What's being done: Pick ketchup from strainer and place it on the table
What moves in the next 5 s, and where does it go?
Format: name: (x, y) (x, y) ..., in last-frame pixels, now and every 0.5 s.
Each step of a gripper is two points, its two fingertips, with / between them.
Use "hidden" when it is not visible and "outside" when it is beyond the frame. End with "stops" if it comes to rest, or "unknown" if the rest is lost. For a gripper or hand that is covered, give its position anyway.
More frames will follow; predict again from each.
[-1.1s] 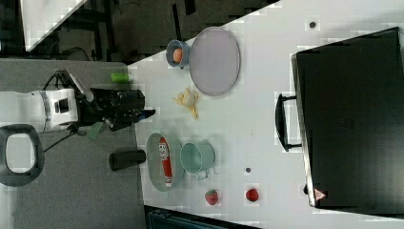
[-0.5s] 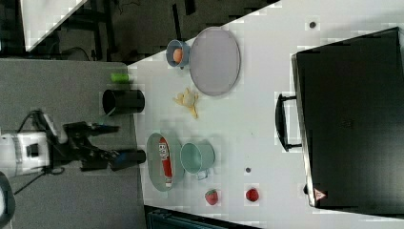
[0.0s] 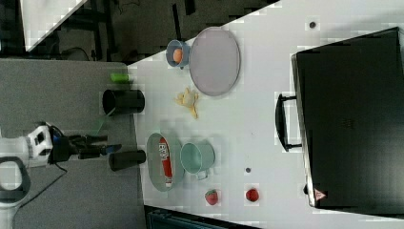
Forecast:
red ketchup bottle: (165, 161) (165, 161) (165, 161) (166, 161) (166, 161) (149, 159) (133, 158) (116, 156) (159, 136) (204, 116) (225, 119)
black robot gripper: (121, 147)/(107, 138) (129, 151)/(115, 146) (138, 154)/(125, 152) (155, 153)/(143, 152) (171, 152)/(161, 152) (156, 151)/(145, 151) (142, 150)/(129, 150) (127, 148)/(113, 149) (172, 131)/(158, 130) (219, 113)/(205, 110) (238, 118)/(224, 114)

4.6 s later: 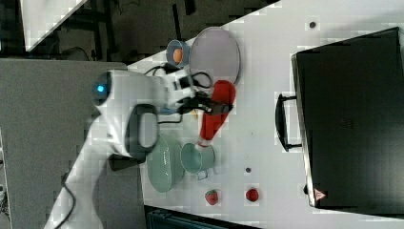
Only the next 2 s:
red ketchup bottle: (217, 111) (228, 123) (237, 131) (235, 129) (232, 128)
black robot gripper: (232, 108)/(218, 104) (241, 122)/(227, 118) (239, 129)/(224, 124) (202, 116)/(184, 104) (165, 103)/(145, 84)

